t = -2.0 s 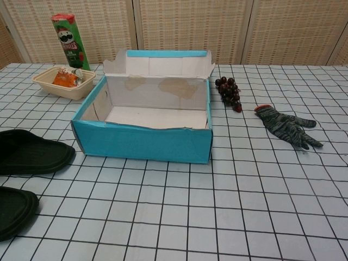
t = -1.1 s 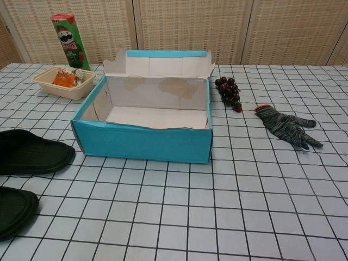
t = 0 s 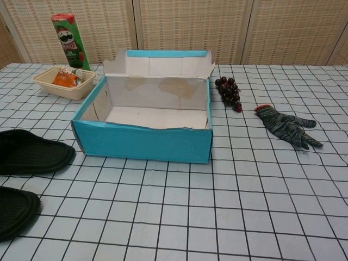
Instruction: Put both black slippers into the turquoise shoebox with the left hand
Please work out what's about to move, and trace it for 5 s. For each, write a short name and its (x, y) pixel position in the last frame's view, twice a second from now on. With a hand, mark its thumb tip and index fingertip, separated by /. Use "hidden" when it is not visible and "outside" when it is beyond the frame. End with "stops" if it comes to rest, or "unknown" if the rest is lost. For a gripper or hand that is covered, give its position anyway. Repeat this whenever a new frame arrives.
black slipper: (14, 212) (15, 204) (9, 171) (27, 91) (108, 65) (168, 61) (163, 83) (153, 101) (149, 109) (159, 111) (163, 109)
turquoise shoebox: (148, 110) (148, 110) (148, 110) (148, 110) (148, 110) (148, 110) (148, 110) (147, 110) (143, 109) (153, 111) (160, 107)
left robot hand: outside outside outside outside (66, 72)/(105, 45) (139, 67)/(165, 44) (140, 86)/(163, 67) (132, 106)/(154, 90) (129, 114)/(153, 98) (136, 114)/(161, 92) (118, 111)/(146, 73)

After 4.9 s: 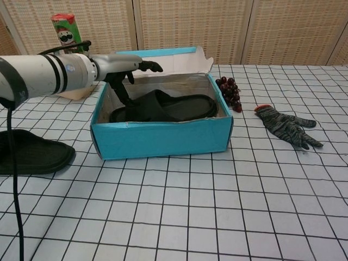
black slipper: (24, 153) (24, 153) (24, 153) (21, 154) (21, 154) (23, 149) (23, 146) (22, 140) (21, 114) (54, 80) (132, 72)
left robot hand: (136, 107)/(163, 71) (48, 125)/(80, 83) (6, 142)/(36, 108) (0, 145)/(29, 110) (0, 147)/(26, 123) (3, 154)/(31, 123) (5, 155)/(27, 129) (2, 147)/(19, 126) (0, 122)/(15, 100) (35, 85)/(57, 65) (118, 70)/(139, 57)

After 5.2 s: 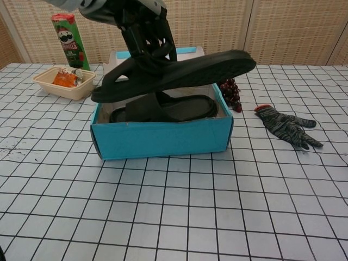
black slipper: (163, 109) (163, 109) (161, 112) (162, 113) (163, 112) (158, 113) (151, 113) (146, 114) (142, 116) (145, 112) (141, 113)
black slipper: (169, 75) (148, 104) (149, 109) (159, 107) (164, 112) (156, 123) (146, 130) (141, 130) (136, 129) (140, 122) (136, 122)
turquoise shoebox: (160, 107) (160, 108) (158, 109) (159, 110) (161, 110) (156, 112) (149, 113) (144, 113) (139, 115) (142, 111) (138, 112)
left robot hand: (158, 71)/(175, 61) (157, 95)/(165, 80) (161, 103)/(170, 86) (170, 102)/(179, 85) (174, 108)/(183, 90) (168, 122)/(176, 104) (161, 131)/(169, 112) (155, 130)/(167, 108) (146, 127)/(165, 101) (154, 120)/(170, 92) (145, 120)/(163, 91)

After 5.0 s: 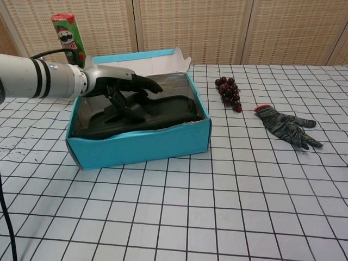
black slipper: (141, 113) (141, 113) (141, 113) (140, 112) (140, 112) (140, 112) (138, 114) (138, 116) (137, 119) (144, 122) (141, 120)
black slipper: (136, 122) (135, 121) (135, 120) (134, 120) (134, 119) (134, 121) (132, 121) (131, 120) (129, 117) (137, 123) (134, 131)
beige food tray: (59, 83) (59, 83) (59, 83) (59, 83) (59, 83) (58, 83) (53, 84) stops
left robot hand: (145, 120)/(163, 91) (139, 116)/(157, 79) (130, 114)/(155, 74) (121, 127)/(146, 91) (126, 111)/(151, 75) (122, 121)/(146, 90) (116, 123)/(147, 100) (117, 113)/(142, 83) (114, 108)/(141, 78) (125, 114)/(152, 83) (130, 113)/(155, 79)
right robot hand: outside outside outside outside outside outside outside outside outside (258, 173)/(218, 105) (187, 176)/(146, 122)

